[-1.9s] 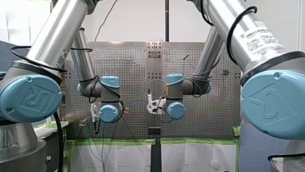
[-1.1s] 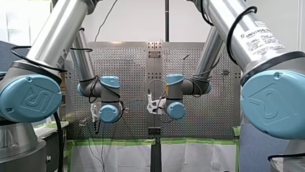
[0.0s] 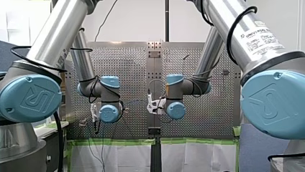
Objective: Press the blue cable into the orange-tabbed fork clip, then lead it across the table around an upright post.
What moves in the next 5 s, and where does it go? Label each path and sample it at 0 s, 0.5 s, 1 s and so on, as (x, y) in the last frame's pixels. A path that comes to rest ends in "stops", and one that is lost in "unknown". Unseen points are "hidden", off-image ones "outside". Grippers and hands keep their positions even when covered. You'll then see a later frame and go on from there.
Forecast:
robot's left gripper: (120, 105) (120, 105) (120, 105) (120, 105) (120, 105) (120, 105) (123, 107) (122, 113) (125, 105) (120, 94) (113, 98)
robot's right gripper: (163, 101) (164, 101) (164, 101) (164, 101) (164, 101) (160, 111) (160, 116) (160, 116) (162, 109) (160, 91) (155, 97)

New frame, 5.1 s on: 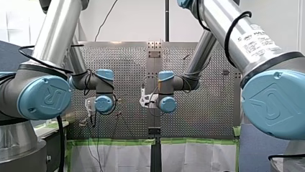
blue cable: (102, 122) (102, 124) (101, 128) (101, 132) (101, 136) (101, 140) (101, 139) (101, 135) (100, 133) (100, 132) (100, 130)
robot's left gripper: (112, 99) (110, 101) (107, 108) (110, 112) (103, 125) (106, 136) (109, 136) (108, 129) (108, 124) (107, 115) (107, 115)
robot's right gripper: (154, 98) (153, 107) (153, 117) (153, 128) (156, 134) (158, 131) (157, 121) stops

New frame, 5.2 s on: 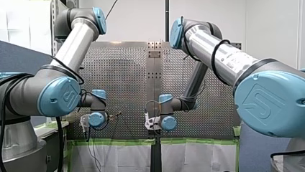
robot's left gripper: (106, 116) (105, 115) (106, 119) (108, 116) (109, 115) (109, 114) (109, 111) (109, 110) (106, 113) (106, 120) (108, 124)
robot's right gripper: (159, 120) (158, 120) (156, 118) (155, 117) (156, 113) (159, 111) stops

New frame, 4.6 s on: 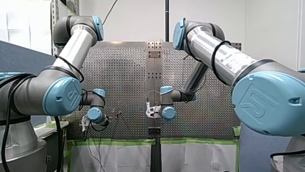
blue cable: (103, 128) (106, 129) (106, 128) (107, 127) (107, 127) (107, 127) (108, 127) (108, 127) (110, 127) stops
robot's left gripper: (106, 122) (109, 124) (108, 122) (111, 117) (111, 116) (111, 116) (112, 117) (118, 115) (126, 111) (130, 112) (127, 116)

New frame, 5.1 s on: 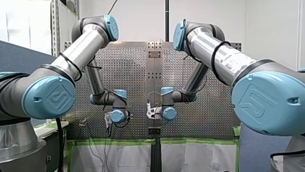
blue cable: (111, 127) (112, 126) (112, 126) (112, 126) (112, 126) (114, 123) (116, 120) (117, 116) (118, 112) (119, 109) (119, 108)
robot's left gripper: (128, 115) (128, 113) (127, 114) (127, 115) (127, 115) (129, 106) (129, 97) (129, 83) (130, 67) (132, 49) (132, 48)
robot's right gripper: (159, 110) (159, 111) (159, 111) (159, 111) (160, 110) (159, 99) (159, 86) (159, 73) (160, 63) (161, 55) (165, 47)

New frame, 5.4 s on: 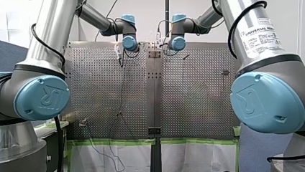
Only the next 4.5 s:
blue cable: (120, 108) (120, 107) (121, 107) (123, 106) (124, 106) (126, 105) stops
robot's left gripper: (136, 48) (142, 44) (148, 43) (155, 44) (163, 45) (170, 51) (173, 51) (174, 53) (173, 54) (170, 62)
robot's right gripper: (169, 43) (174, 44) (182, 42) (188, 43) (194, 44) (196, 47) (203, 46) (208, 48) (208, 52) (205, 59)

